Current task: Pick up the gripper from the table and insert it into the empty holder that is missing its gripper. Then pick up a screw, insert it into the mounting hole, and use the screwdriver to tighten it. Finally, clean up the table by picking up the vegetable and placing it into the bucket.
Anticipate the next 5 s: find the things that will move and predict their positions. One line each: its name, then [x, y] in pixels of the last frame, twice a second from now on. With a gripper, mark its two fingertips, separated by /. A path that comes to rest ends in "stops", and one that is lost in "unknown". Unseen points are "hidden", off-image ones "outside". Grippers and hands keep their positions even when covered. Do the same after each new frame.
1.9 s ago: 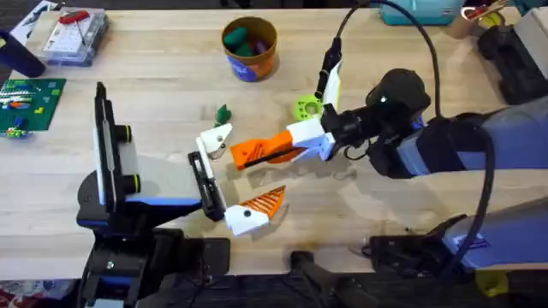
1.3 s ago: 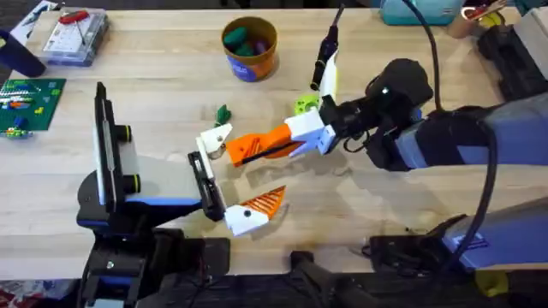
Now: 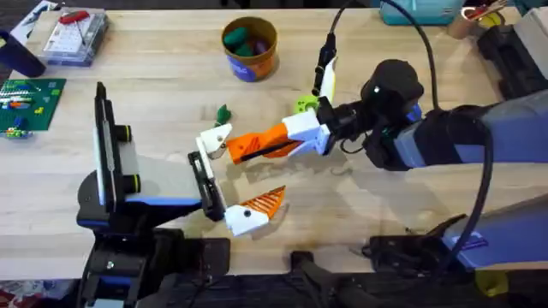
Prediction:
orange gripper finger: [249, 147] [248, 147] [247, 145] [246, 142] [243, 143] [241, 143] [238, 141] [235, 140] stops
robot's right gripper: [266, 147]/[266, 147] [265, 145]/[265, 145] [265, 144]/[265, 144] [263, 142]/[263, 142] [259, 143]/[259, 143] [256, 143]/[256, 143] [253, 143]/[253, 143] [247, 141]/[247, 141] [245, 141]/[245, 141] stops

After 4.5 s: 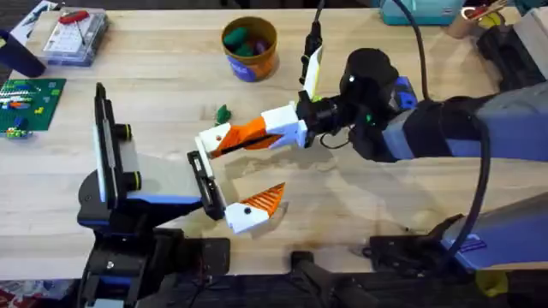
robot's right gripper: [246, 139]/[246, 139] [244, 138]/[244, 138] [243, 135]/[243, 135] [242, 132]/[242, 132] [235, 131]/[235, 131] [235, 131]/[235, 131] [235, 131]/[235, 131] [226, 118]/[240, 138] [226, 117]/[240, 137] [233, 116]/[247, 133] [246, 119]/[253, 136]

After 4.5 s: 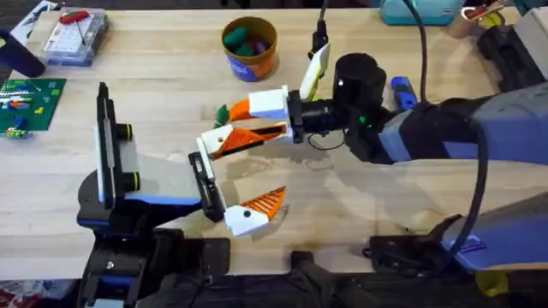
robot's right gripper: [233, 116]/[247, 133] [246, 119]/[253, 136] [250, 131]/[253, 141] [252, 139]/[252, 139] [252, 138]/[252, 138] [251, 135]/[251, 135] [250, 133]/[250, 133] [246, 128]/[246, 128] [251, 129]/[251, 129] [247, 131]/[247, 131] [245, 129]/[245, 129]

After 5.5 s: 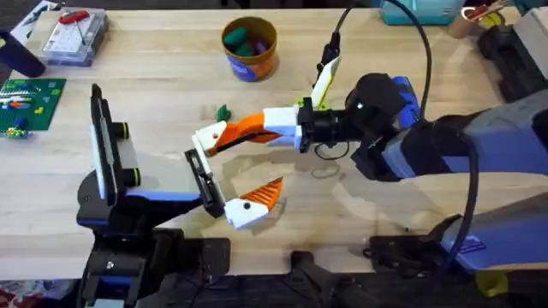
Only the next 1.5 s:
robot's left gripper: [263, 138]/[286, 180] [269, 145]/[289, 192] stops
robot's right gripper: [245, 128]/[245, 129] [241, 109]/[249, 132] [249, 82]/[262, 106] [259, 40]/[283, 63]

